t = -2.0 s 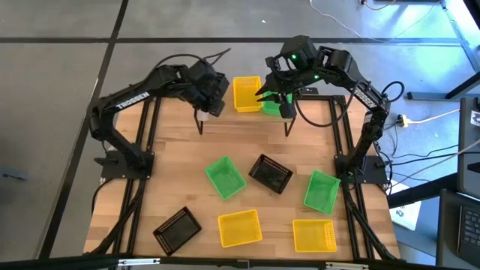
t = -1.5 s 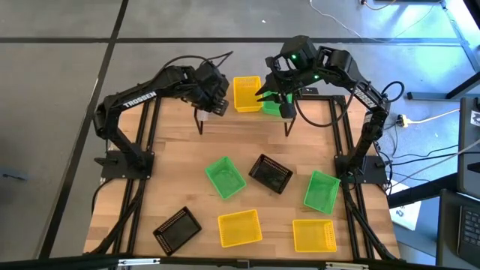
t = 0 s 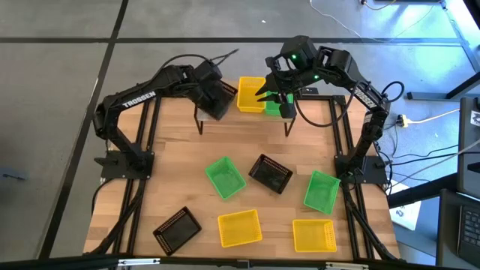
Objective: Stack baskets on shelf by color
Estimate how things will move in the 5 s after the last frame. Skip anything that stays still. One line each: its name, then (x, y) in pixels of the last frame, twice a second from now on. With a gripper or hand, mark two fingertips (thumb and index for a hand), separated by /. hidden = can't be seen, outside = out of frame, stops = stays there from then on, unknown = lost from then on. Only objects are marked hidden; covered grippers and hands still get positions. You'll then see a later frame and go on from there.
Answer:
robot's left gripper: (217, 109)/(219, 111) (207, 126)/(208, 128) (213, 116)/(213, 119) (219, 108)/(220, 110) (215, 119)/(215, 122) (218, 113)/(218, 116) (222, 111)/(222, 114) (218, 111)/(219, 114) (207, 110)/(208, 113) (200, 113)/(200, 116) (200, 113)/(201, 116)
robot's right gripper: (257, 101)/(256, 96) (257, 101)/(256, 96) (257, 101)/(256, 96) (257, 101)/(256, 96) (257, 101)/(256, 96) (257, 101)/(256, 96) (257, 101)/(256, 96) (277, 117)/(275, 112) (301, 135)/(299, 130) (322, 168)/(322, 163) (323, 174)/(322, 170)

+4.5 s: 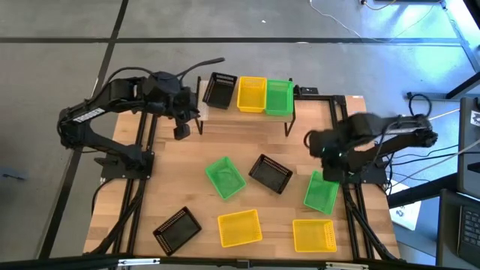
green plastic basket: (322, 192) (322, 192) (322, 192) (324, 191) (325, 193) (320, 192) (309, 163) (295, 116) (286, 87) (285, 90) (284, 91)
human hand: outside outside outside outside outside outside outside outside (330, 268)/(336, 261) (326, 267)/(331, 256) (321, 265)/(326, 249)
robot's right gripper: (322, 168)/(322, 163) (323, 174)/(322, 170) (320, 176)/(319, 172) (319, 177)/(319, 172) (315, 178)/(316, 174) (308, 177)/(308, 177) (306, 143)/(306, 143) (297, 79)/(297, 79) (281, 63)/(281, 63) (278, 71)/(278, 71) (277, 73)/(277, 71)

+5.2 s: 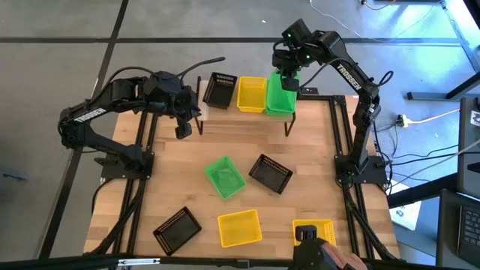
human hand: (319, 264)/(324, 247) outside outside (309, 268)/(315, 264) (308, 268)/(313, 258) (309, 266)/(313, 253) (308, 266)/(312, 252) (309, 268)/(314, 258) outside outside outside
robot's left gripper: (201, 111)/(201, 114) (201, 111)/(201, 114) (201, 111)/(201, 114) (201, 111)/(201, 114) (201, 111)/(201, 114) (201, 111)/(201, 114) (200, 109)/(201, 112) (198, 104)/(199, 107) (195, 110)/(196, 113) (194, 129)/(194, 132) (194, 137)/(194, 140)
robot's right gripper: (277, 73)/(277, 70) (275, 75)/(275, 69) (265, 92)/(264, 87) (269, 93)/(269, 88) (268, 86)/(267, 82) (273, 85)/(273, 80) (273, 87)/(273, 82) (274, 86)/(274, 82) (274, 115)/(272, 110) (282, 156)/(280, 151) (288, 200)/(286, 195)

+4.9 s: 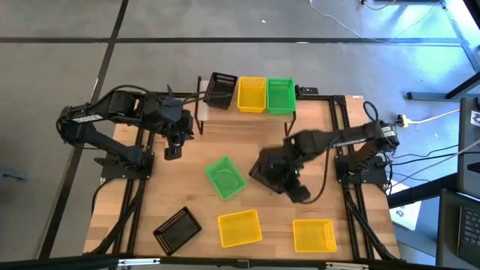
yellow plastic basket: (314, 235) (314, 235) (314, 235) (314, 235) (312, 236) (301, 239) (273, 169) (258, 102) (254, 86) stops
robot's left gripper: (194, 135)/(194, 139) (194, 139)/(193, 142) (194, 139)/(194, 142) (194, 139)/(194, 142) (194, 139)/(194, 142) (194, 139)/(194, 142) (194, 134)/(194, 138) (195, 129)/(195, 132) (195, 125)/(195, 128) stops
robot's right gripper: (282, 193)/(279, 188) (304, 219)/(302, 214) (302, 220)/(301, 215) (305, 224)/(303, 219) (299, 224)/(298, 222) (287, 223)/(287, 223) (272, 156)/(272, 156) (267, 83)/(267, 83) (264, 73)/(264, 73) stops

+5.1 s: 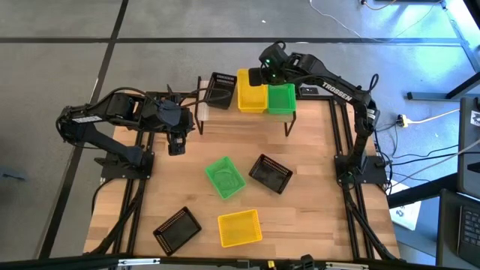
robot's left gripper: (195, 125)/(195, 128) (195, 125)/(195, 128) (195, 120)/(195, 123) (192, 104)/(193, 107) (192, 103)/(193, 106) (192, 103)/(193, 106) (192, 103)/(193, 106) (189, 107)/(190, 110) (188, 118)/(189, 121) stops
robot's right gripper: (263, 76)/(265, 76) (260, 71)/(263, 71) (253, 70)/(253, 69) (250, 71)/(250, 71) (252, 77)/(252, 77) (249, 70)/(249, 70) (248, 74)/(248, 74) (242, 91)/(242, 91) (267, 145)/(267, 145) (284, 161)/(284, 160) (278, 166)/(277, 160)

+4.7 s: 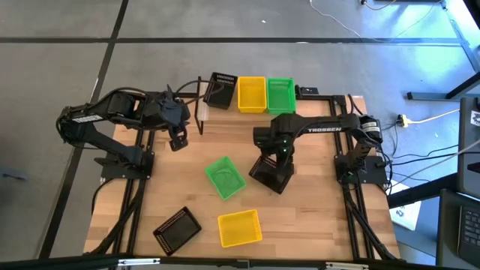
black plastic basket: (271, 174) (271, 174) (272, 175) (271, 177) (268, 156) (266, 127) (269, 119) (269, 113) (269, 107) (265, 82) (262, 75)
robot's left gripper: (189, 120)/(190, 123) (190, 120)/(191, 123) (190, 120)/(191, 123) (190, 120)/(191, 123) (191, 109)/(192, 112) (212, 96)/(213, 99) (219, 98)/(220, 100) (219, 104)/(219, 106) (219, 97)/(220, 100) (224, 80)/(225, 84) (235, 67)/(236, 70)
robot's right gripper: (284, 163)/(284, 160) (277, 167)/(278, 160) (274, 167)/(275, 161) (273, 169)/(273, 169) (263, 149)/(263, 149) (270, 113)/(270, 113) (275, 106)/(275, 106) (275, 104)/(275, 104) (278, 96)/(278, 96) (279, 75)/(279, 75) (277, 70)/(277, 70)

